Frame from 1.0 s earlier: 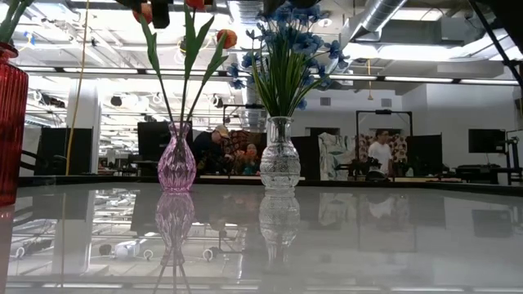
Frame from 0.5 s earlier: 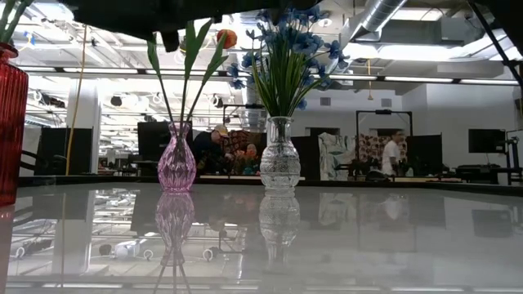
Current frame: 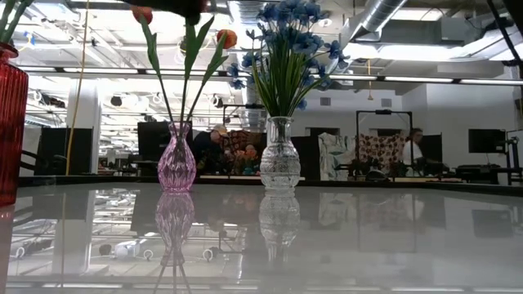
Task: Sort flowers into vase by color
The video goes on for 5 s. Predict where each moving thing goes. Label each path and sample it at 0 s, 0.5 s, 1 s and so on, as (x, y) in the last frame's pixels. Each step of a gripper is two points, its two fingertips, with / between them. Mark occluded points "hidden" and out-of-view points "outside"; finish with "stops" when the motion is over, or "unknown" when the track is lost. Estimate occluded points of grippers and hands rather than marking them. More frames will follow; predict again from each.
robot's left gripper: outside outside (107, 8)/(107, 8) (120, 41)/(120, 41) (134, 54)/(134, 54) (136, 67)/(136, 67) stops
robot's right gripper: outside outside outside outside outside (404, 59)/(401, 70) (413, 73)/(405, 84) (410, 81)/(403, 87) stops

